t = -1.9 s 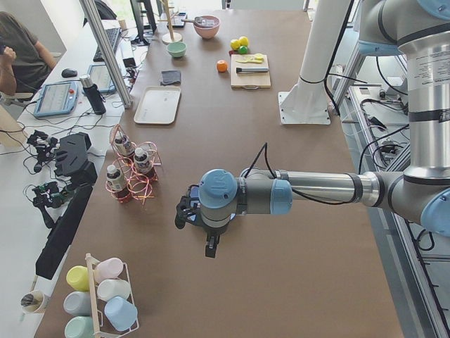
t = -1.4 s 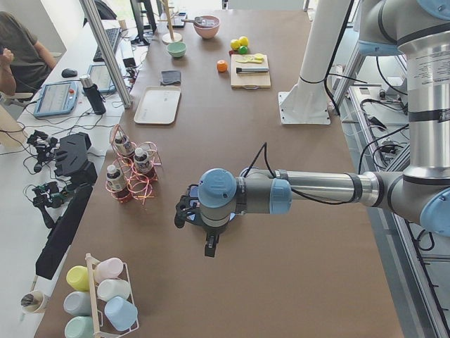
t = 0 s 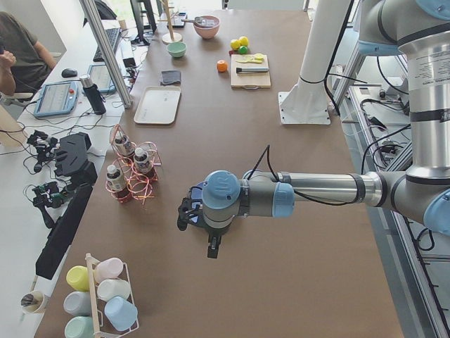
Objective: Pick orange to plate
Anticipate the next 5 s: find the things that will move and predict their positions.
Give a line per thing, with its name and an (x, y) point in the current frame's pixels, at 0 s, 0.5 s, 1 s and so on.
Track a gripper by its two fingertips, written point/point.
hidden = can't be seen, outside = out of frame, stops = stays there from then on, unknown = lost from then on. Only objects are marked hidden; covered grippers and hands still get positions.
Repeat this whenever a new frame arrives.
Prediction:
blue plate: (213, 204) (213, 204) (213, 204) (213, 204) (213, 204) (213, 203) (213, 203) (213, 202) (213, 201) (207, 176) (212, 152)
robot's left gripper: (213, 251)/(218, 225) (214, 249)/(219, 223) (211, 241)/(215, 216) (202, 235)/(205, 212) (202, 232)/(204, 210) (203, 234)/(205, 213) (204, 234)/(207, 215) (205, 236)/(208, 219) (206, 226)/(206, 223) (203, 188)/(203, 186) (210, 141)/(210, 140)
robot's right gripper: (226, 10)/(225, 5) (226, 10)/(225, 5) (226, 10)/(225, 5) (228, 12)/(226, 7) (228, 13)/(226, 8) (228, 13)/(227, 9) (229, 14)/(227, 10) (230, 14)/(228, 10) (230, 14)/(228, 11) (225, 19)/(224, 16) (217, 34)/(217, 30)

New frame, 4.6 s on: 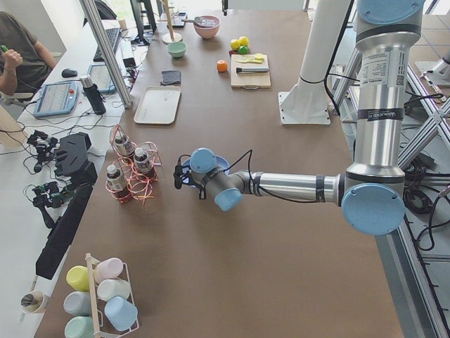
blue plate: (206, 173) (213, 150) (219, 127) (226, 104) (228, 105) stops
orange: (222, 66) (222, 66) (222, 66) (222, 66) (222, 66) (222, 66) (222, 67) (222, 67) (220, 65) (224, 76) (231, 92)
robot's left gripper: (204, 181)/(204, 180) (212, 137)/(211, 136) (226, 120)/(226, 119) (233, 118)/(233, 117) (234, 120)/(234, 119) (236, 126)/(232, 116) (237, 128)/(231, 114) (237, 129)/(232, 115) (237, 129)/(231, 115) (235, 138)/(231, 123) (233, 148)/(228, 133)
robot's right gripper: (224, 20)/(223, 17) (217, 36)/(217, 32) (217, 53)/(218, 47) (216, 57)/(219, 52) (218, 61)/(221, 55) (221, 65)/(223, 59) (223, 70)/(225, 63) (221, 73)/(222, 67) (220, 71)/(221, 65) (228, 85)/(230, 79) (230, 103)/(233, 96)

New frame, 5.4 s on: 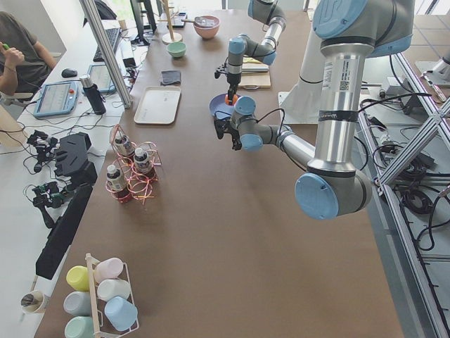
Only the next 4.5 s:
robot's left gripper: (233, 148)/(229, 133) (234, 149)/(230, 133) (235, 149)/(231, 133) (230, 178)/(230, 160) (236, 218)/(239, 197) (239, 243)/(242, 218) (234, 244)/(237, 219) (230, 245)/(234, 220) (218, 251)/(224, 226) (220, 253)/(226, 228)
robot's right gripper: (230, 109)/(233, 103) (231, 110)/(234, 104) (228, 100)/(231, 93) (224, 69)/(224, 62) (226, 46)/(225, 39) (231, 26)/(228, 20) (231, 20)/(228, 15) (228, 20)/(225, 14) stops

